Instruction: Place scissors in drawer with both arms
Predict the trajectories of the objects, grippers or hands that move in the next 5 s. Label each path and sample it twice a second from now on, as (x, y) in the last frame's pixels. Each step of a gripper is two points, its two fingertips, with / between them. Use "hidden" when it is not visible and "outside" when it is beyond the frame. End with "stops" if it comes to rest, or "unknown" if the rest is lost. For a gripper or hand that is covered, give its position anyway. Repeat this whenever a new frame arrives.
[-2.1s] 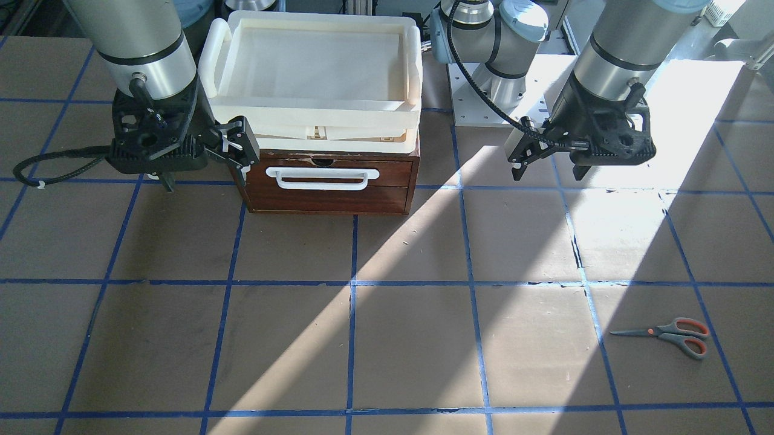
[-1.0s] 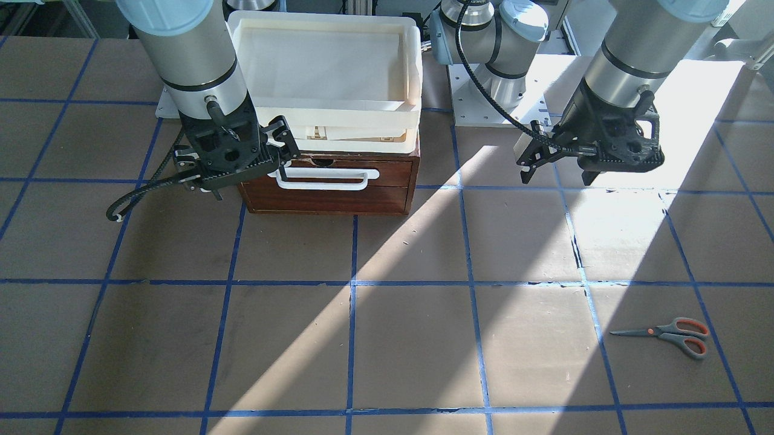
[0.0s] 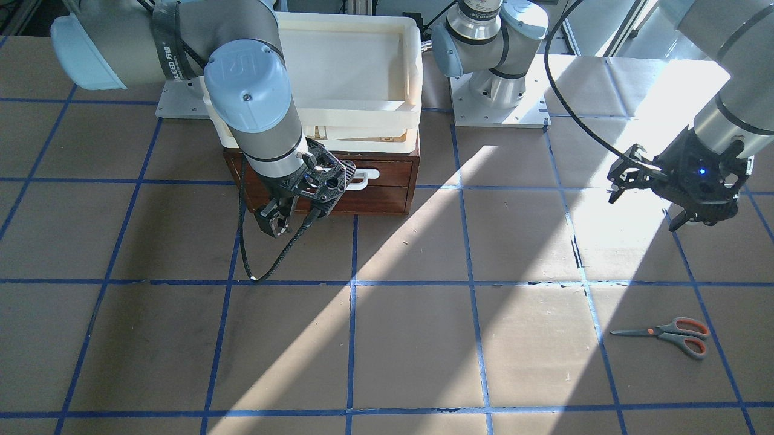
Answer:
robot's left gripper: (677, 236)/(623, 207) (698, 270)/(654, 232) (696, 303)/(662, 261) (690, 325)/(662, 282) (684, 339)/(660, 298) (679, 349)/(659, 309) (670, 350)/(653, 313) (664, 343)/(655, 324) (666, 344)/(659, 327) (676, 342)/(670, 327) (671, 330)/(665, 316)
robot's right gripper: (317, 188)/(290, 230) (311, 179)/(302, 225) (308, 174)/(311, 220) (315, 177)/(319, 222) (316, 179)/(320, 224) (318, 178)/(322, 223) (318, 181)/(322, 226) (319, 185)/(323, 230) (321, 194)/(326, 239) (321, 200)/(325, 245) (321, 207)/(325, 252)

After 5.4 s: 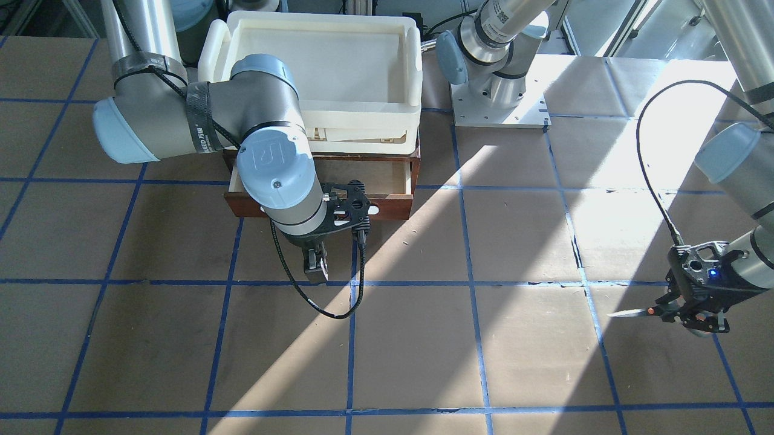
scissors with orange-grey handles: (666, 313) (664, 302) (663, 301) (661, 301) (659, 301) (657, 302) (655, 302) (652, 303) (633, 299) (600, 291) (539, 266)
wooden drawer with white handle: (323, 182) (322, 189) (321, 195) (320, 201) (319, 205) (319, 208) stops
robot's left gripper: (664, 320)/(658, 305) (662, 308)/(656, 293) (660, 307)/(655, 292) (659, 307)/(654, 292) (655, 308)/(650, 293) (652, 308)/(647, 293) (651, 309)/(646, 294) (650, 309)/(645, 294) (641, 308)/(636, 293) (603, 299)/(598, 283) (540, 273)/(536, 257)
robot's right gripper: (317, 219)/(321, 265) (318, 232)/(322, 279) (320, 243)/(324, 290) (317, 253)/(320, 301) (315, 264)/(318, 313) (317, 268)/(319, 318) (315, 274)/(317, 323) (315, 272)/(317, 322) (307, 240)/(307, 293) (243, 186)/(229, 243) (214, 153)/(177, 204)

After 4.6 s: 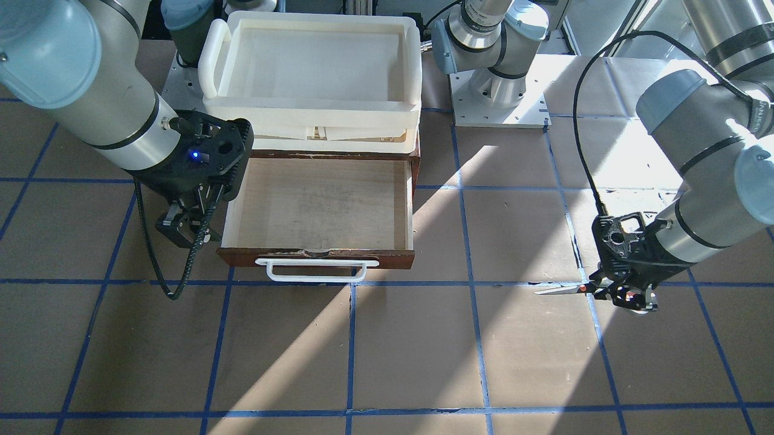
scissors with orange-grey handles: (595, 290) (530, 262) (465, 234) (404, 209) (366, 200) (356, 207) (352, 212) (350, 216) stops
robot's left gripper: (597, 296)/(592, 280) (528, 268)/(525, 252) (434, 227)/(433, 212) (383, 207)/(383, 192) (359, 203)/(360, 188) (349, 209)/(351, 195) (348, 214)/(349, 201) (342, 214)/(342, 193) (345, 204)/(340, 172) (395, 182)/(355, 151) (512, 176)/(452, 163)
robot's right gripper: (235, 179)/(219, 235) (214, 151)/(173, 200) (218, 152)/(160, 187) (212, 161)/(146, 182) (213, 168)/(145, 182) (212, 173)/(145, 184) (210, 179)/(142, 188) (200, 178)/(131, 183) stops

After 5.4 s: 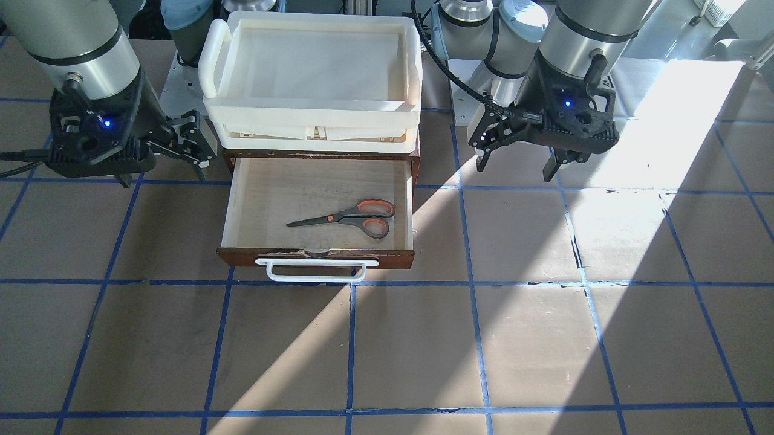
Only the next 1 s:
robot's left gripper: (572, 181)/(512, 176) (603, 181)/(545, 182) (592, 178)/(534, 179)

